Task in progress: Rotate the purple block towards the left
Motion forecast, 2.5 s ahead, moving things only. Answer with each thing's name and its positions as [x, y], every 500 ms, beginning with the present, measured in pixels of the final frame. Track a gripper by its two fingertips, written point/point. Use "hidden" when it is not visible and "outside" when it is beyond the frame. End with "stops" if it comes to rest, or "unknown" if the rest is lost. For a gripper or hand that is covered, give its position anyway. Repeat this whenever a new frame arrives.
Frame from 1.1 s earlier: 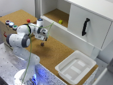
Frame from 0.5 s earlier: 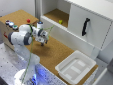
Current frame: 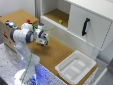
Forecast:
purple block: [42, 44] [42, 44] [42, 44] [42, 42] [42, 41] [43, 42]
gripper: [45, 43]/[39, 41] [45, 43]/[41, 42] [44, 43]/[42, 42] [44, 41]/[41, 40] [44, 39]/[42, 40] [44, 40]/[42, 40]

